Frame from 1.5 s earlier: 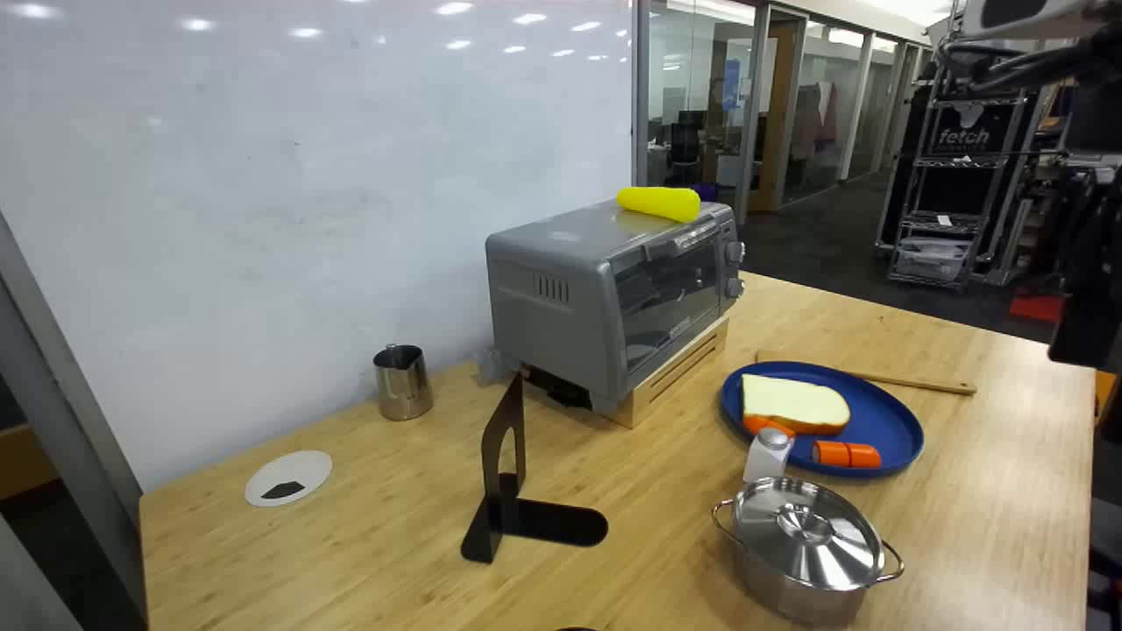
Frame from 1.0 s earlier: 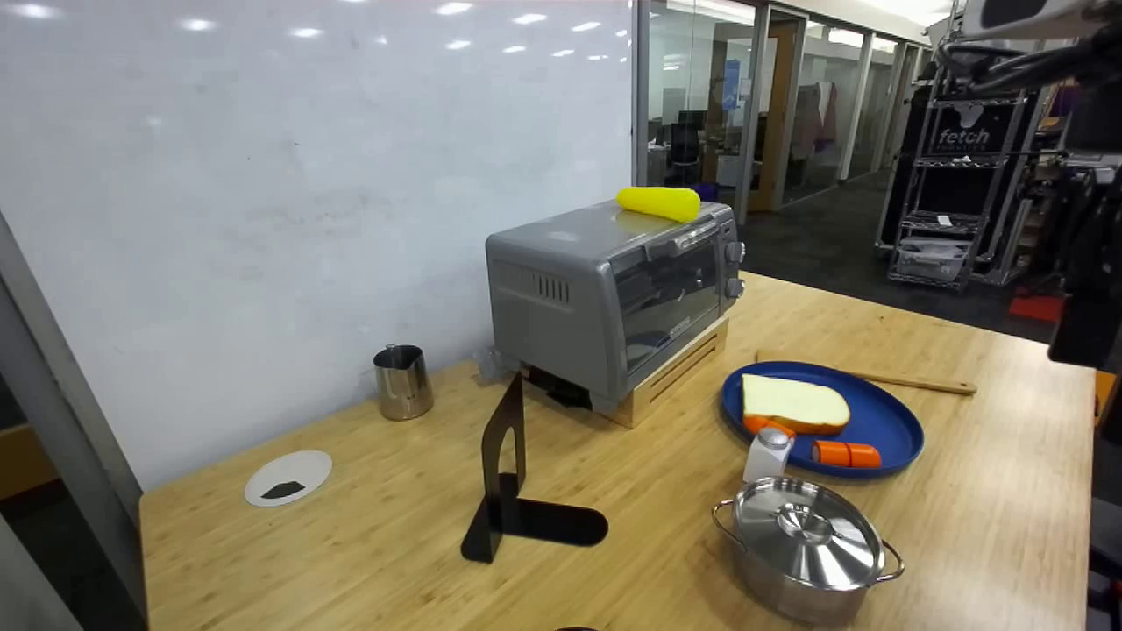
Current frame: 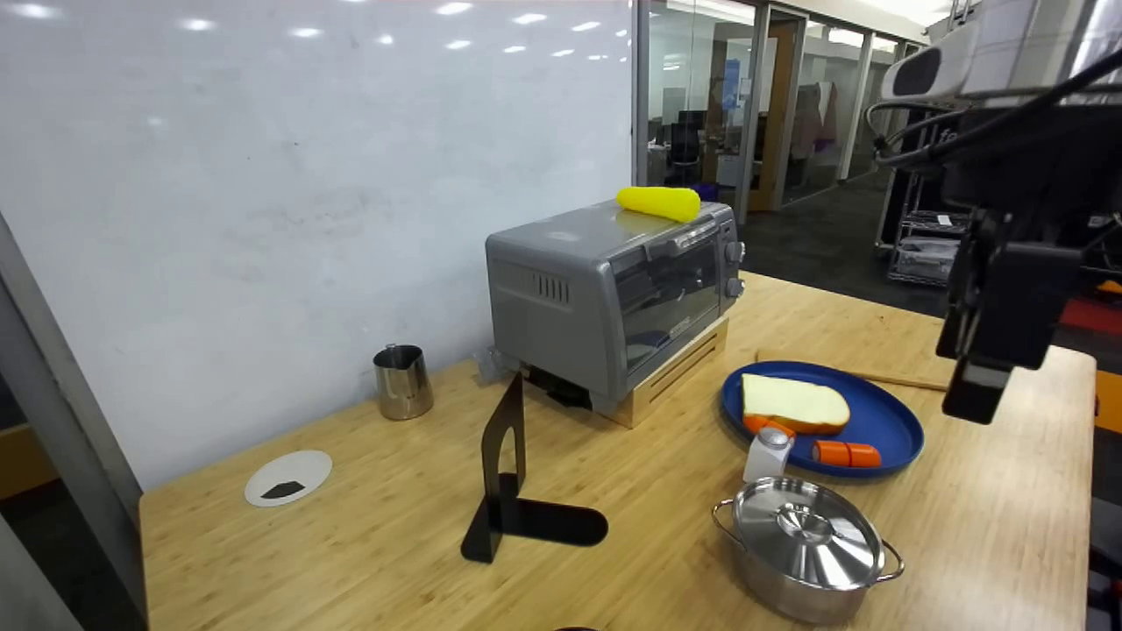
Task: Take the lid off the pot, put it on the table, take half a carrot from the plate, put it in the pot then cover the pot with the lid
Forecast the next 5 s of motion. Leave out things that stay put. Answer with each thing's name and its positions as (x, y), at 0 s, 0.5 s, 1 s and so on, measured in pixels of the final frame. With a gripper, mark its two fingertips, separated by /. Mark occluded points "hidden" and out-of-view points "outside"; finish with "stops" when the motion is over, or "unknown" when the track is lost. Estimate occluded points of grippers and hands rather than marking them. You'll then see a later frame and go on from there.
steel pot lid: (806, 531) (806, 531) (806, 531) (806, 531) (806, 531) (806, 529) (806, 526) (800, 521) (815, 441) (854, 323) (897, 269)
gripper: (948, 357)/(963, 413) (866, 397)/(877, 459) (828, 431)/(837, 499) (815, 456)/(826, 529) (807, 465)/(820, 541) (801, 484)/(809, 536) (797, 504)/(798, 513) (792, 503)/(792, 505) (801, 428)/(801, 430) (849, 296)/(849, 297) (896, 253)/(895, 253)

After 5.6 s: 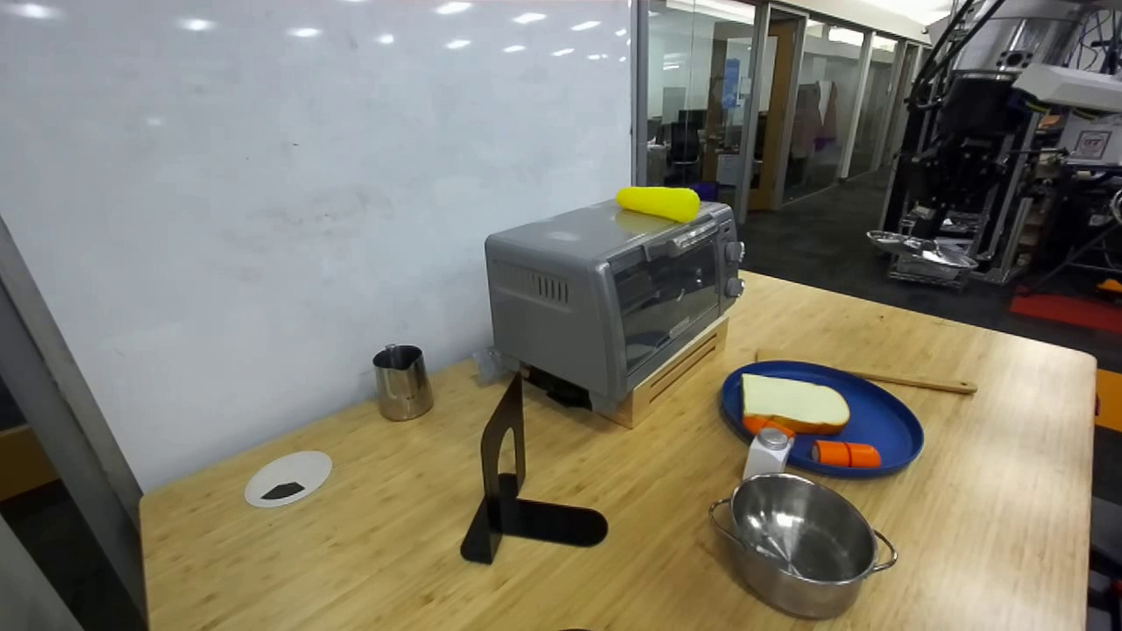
steel pot lid: (920, 249) (901, 242) (896, 242) (879, 249) (868, 274) (861, 301) (861, 323) (861, 340) stops
gripper: (923, 237)/(922, 237) (904, 231)/(902, 231) (902, 229)/(901, 229) (882, 236)/(881, 236) (874, 264)/(872, 264) (864, 292)/(862, 292) (863, 316)/(862, 316) (867, 329)/(864, 329) (875, 313)/(844, 315) (841, 270)/(792, 273) (825, 329)/(786, 339)

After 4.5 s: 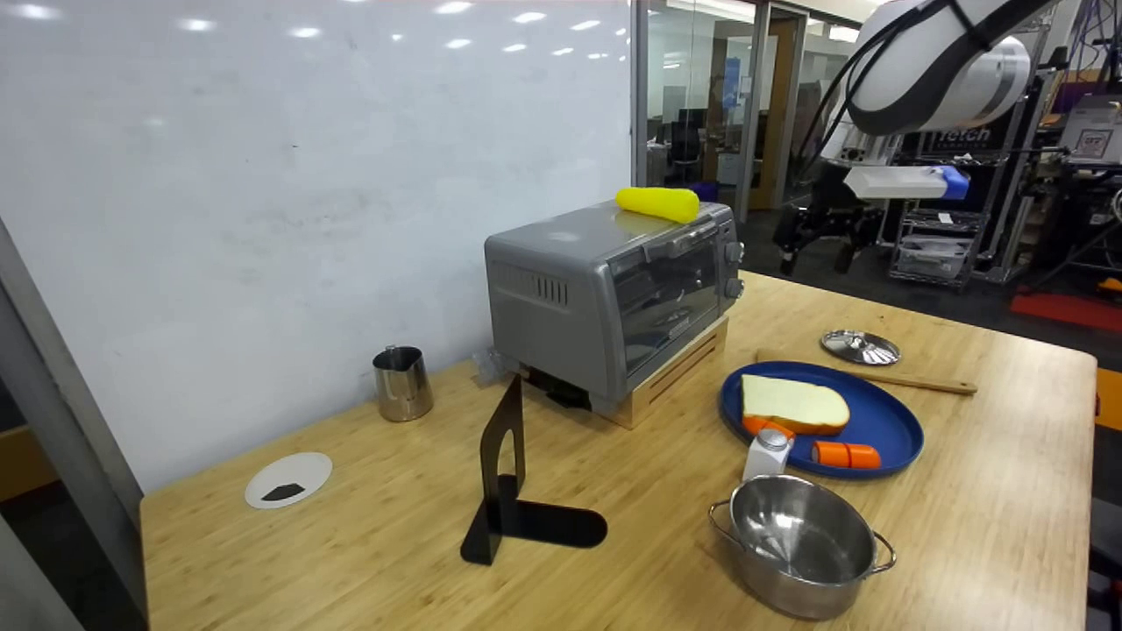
gripper: (838, 271)/(789, 274) (827, 335)/(790, 345) (913, 400)/(912, 426) (980, 387)/(1034, 420) (979, 384)/(1037, 417) (940, 376)/(1007, 405) (896, 385)/(965, 414) (860, 414)/(922, 447) (843, 422)/(900, 458) (835, 428)/(890, 465) (831, 435)/(885, 472)

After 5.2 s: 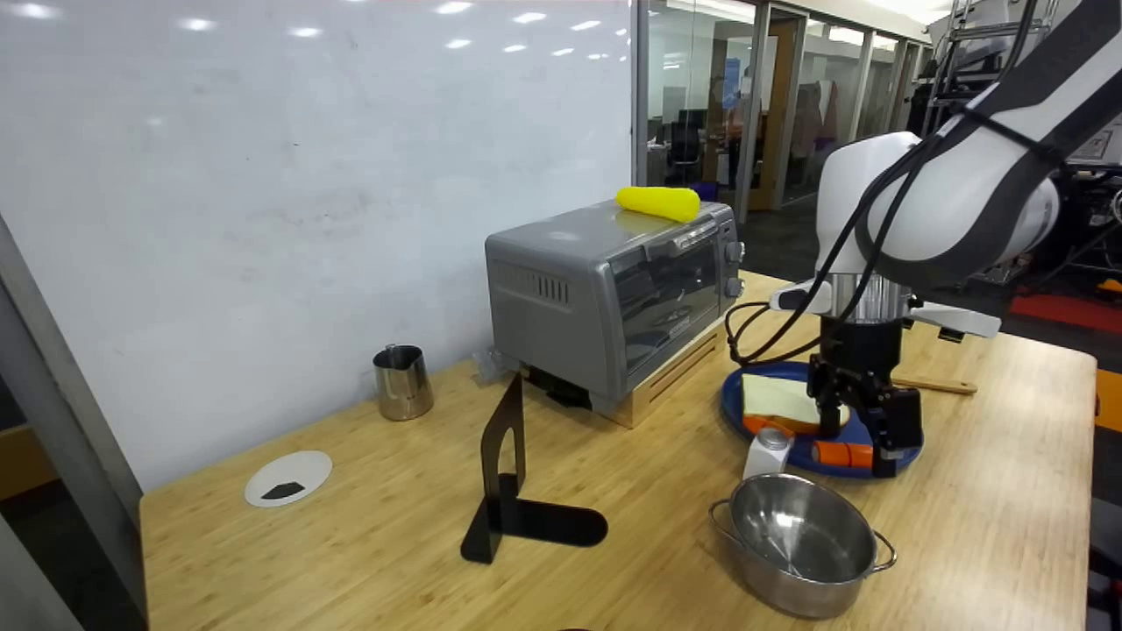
orange carrot half: (847, 456) (847, 456) (851, 455) (854, 454) (862, 435) (856, 403) (834, 403) (821, 434) (819, 456) (819, 458) (818, 470)
gripper: (830, 438)/(882, 475) (827, 441)/(877, 478) (836, 455)/(862, 476) (838, 457)/(857, 472) (844, 442)/(865, 457) (846, 395)/(871, 410) (814, 401)/(843, 419) (807, 433)/(841, 453) (805, 455)/(841, 476) stops

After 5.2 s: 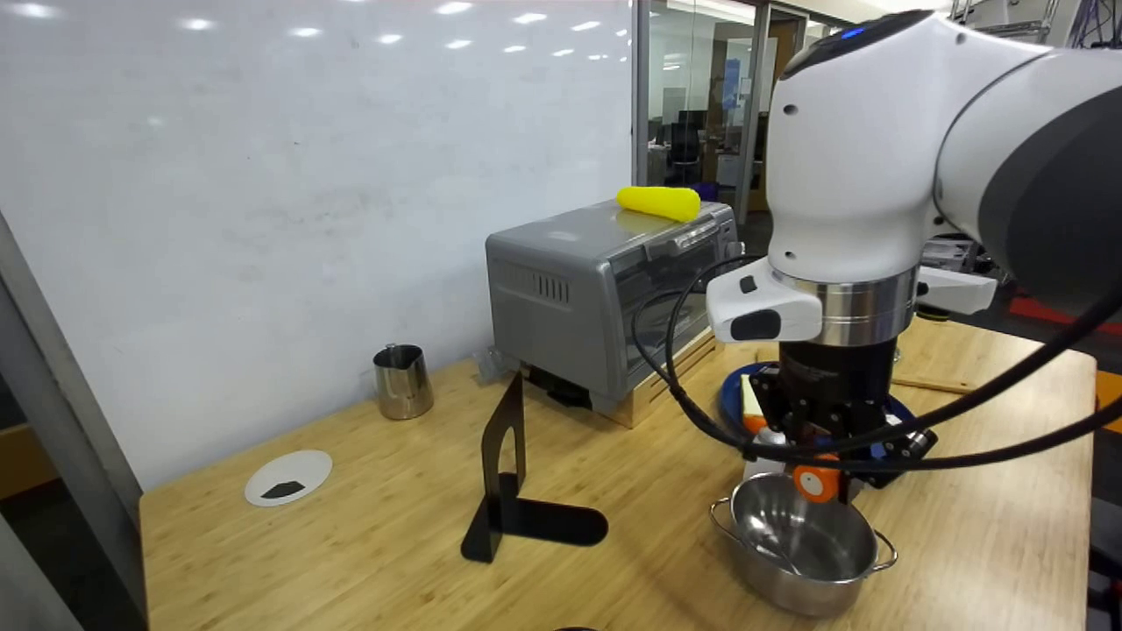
orange carrot half: (817, 478) (797, 511) (794, 528) (792, 544) (791, 557) stops
gripper: (804, 471)/(842, 493) (782, 510)/(820, 532) (764, 519)/(802, 542) (742, 505)/(817, 546) (711, 482)/(784, 524) (713, 407)/(773, 445) (767, 330)/(814, 366) (827, 282)/(853, 312) (893, 257)/(895, 279) (870, 259)/(869, 293) (778, 344)/(812, 409)

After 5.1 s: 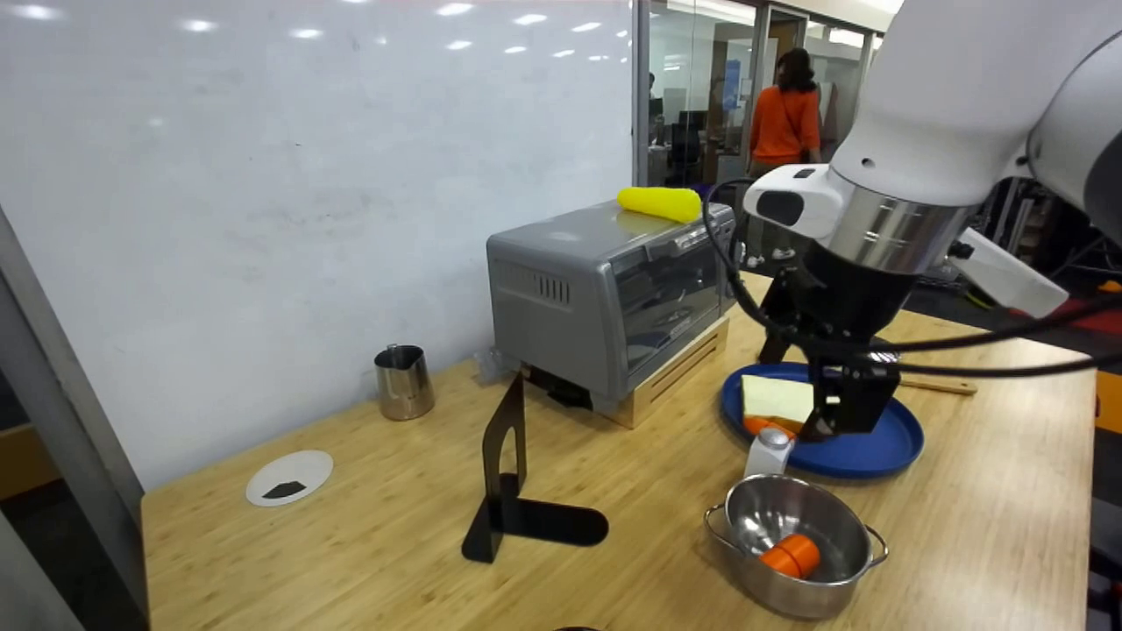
gripper: (768, 360)/(808, 430) (781, 321)/(802, 383) (875, 271)/(870, 311) (886, 264)/(877, 302) (893, 252)/(871, 283) (914, 272)/(874, 288) (919, 275)/(871, 281) (913, 284)/(865, 289) stops

